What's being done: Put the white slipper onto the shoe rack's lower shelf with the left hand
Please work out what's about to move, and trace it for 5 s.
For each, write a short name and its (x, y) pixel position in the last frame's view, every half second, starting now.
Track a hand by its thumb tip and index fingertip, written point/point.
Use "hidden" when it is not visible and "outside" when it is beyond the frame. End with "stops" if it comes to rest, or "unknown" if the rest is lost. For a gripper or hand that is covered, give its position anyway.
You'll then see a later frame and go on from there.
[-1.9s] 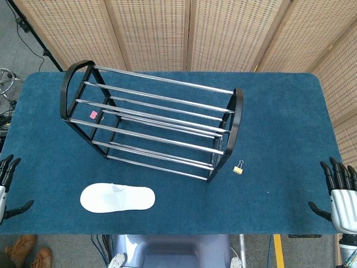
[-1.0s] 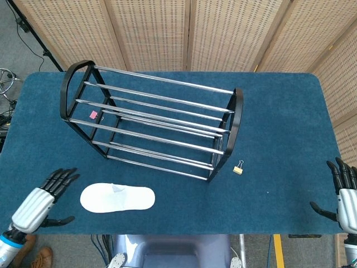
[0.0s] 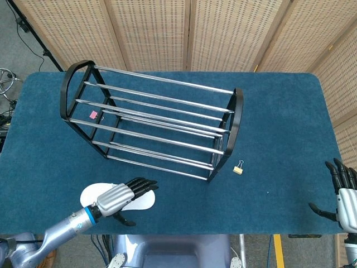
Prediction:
white slipper: (117, 198) (117, 198) (117, 198) (116, 198) (112, 199) (103, 199) (98, 198) (92, 192) (89, 188) stops
left robot hand: (136, 224)/(158, 187) (149, 224)/(169, 188) (147, 226)/(167, 190) (144, 235)/(166, 199) (136, 242)/(161, 206) (120, 252)/(150, 216) (103, 262)/(135, 226) (83, 265)/(115, 227) (65, 248)/(89, 208) (56, 208)/(59, 166) (70, 197)/(68, 157)
right robot hand: (308, 203)/(326, 162) (308, 203)/(325, 162) (308, 204)/(325, 162) (307, 205)/(322, 163) (306, 205)/(321, 163) (305, 205)/(320, 164) (306, 205)/(321, 164) (305, 206)/(320, 164) stops

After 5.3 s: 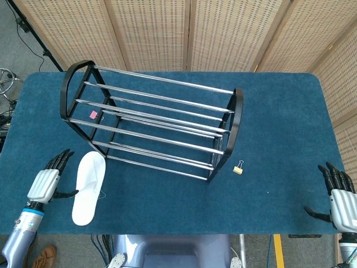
white slipper: (89, 188) (89, 188) (89, 188) (88, 188) (88, 187) (86, 186) (93, 194) (107, 185) (119, 177) (129, 170) (137, 163)
left robot hand: (78, 191)/(74, 152) (87, 188)/(79, 151) (88, 186)/(80, 151) (87, 182)/(83, 155) (86, 182)/(85, 167) (84, 184)/(84, 177) (90, 193)/(93, 185) (106, 186)/(110, 178) (119, 177)/(122, 169) (128, 169)/(131, 161) (138, 159)/(141, 151)
right robot hand: (305, 207)/(318, 165) (305, 207)/(320, 165) (305, 207)/(320, 165) (305, 207)/(319, 165) (304, 207)/(318, 165) (303, 208)/(317, 166) (304, 208)/(318, 166) (305, 207)/(319, 166) (306, 207)/(320, 165) (308, 206)/(322, 165) (311, 204)/(326, 164)

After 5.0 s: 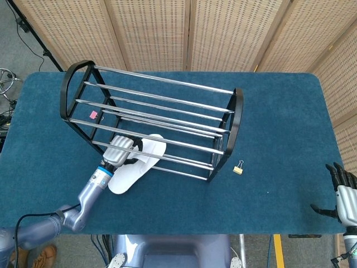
white slipper: (137, 163) (136, 156) (137, 152) (137, 147) (139, 143) (138, 142) (137, 145) (137, 148) stops
left robot hand: (138, 159)/(141, 151) (136, 153)/(138, 146) (137, 147)/(138, 141) (137, 142)/(138, 136) (140, 137)/(140, 133) (140, 139)/(141, 133) (139, 141)/(140, 134) (139, 143)/(141, 122) (138, 149)/(144, 119) (138, 155)/(147, 123) (139, 162)/(151, 131)

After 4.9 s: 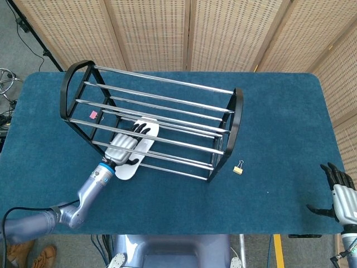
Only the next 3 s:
left robot hand: (138, 160)/(150, 128) (143, 170)/(153, 143) (138, 189)/(158, 160) (113, 207)/(133, 177) (74, 214)/(82, 178) (42, 207)/(32, 164) (30, 204)/(13, 161)
right robot hand: (307, 205)/(321, 165) (307, 205)/(321, 165) (306, 205)/(320, 165) (307, 206)/(320, 166) (306, 207)/(321, 166) (309, 204)/(325, 163) (313, 200)/(330, 160)

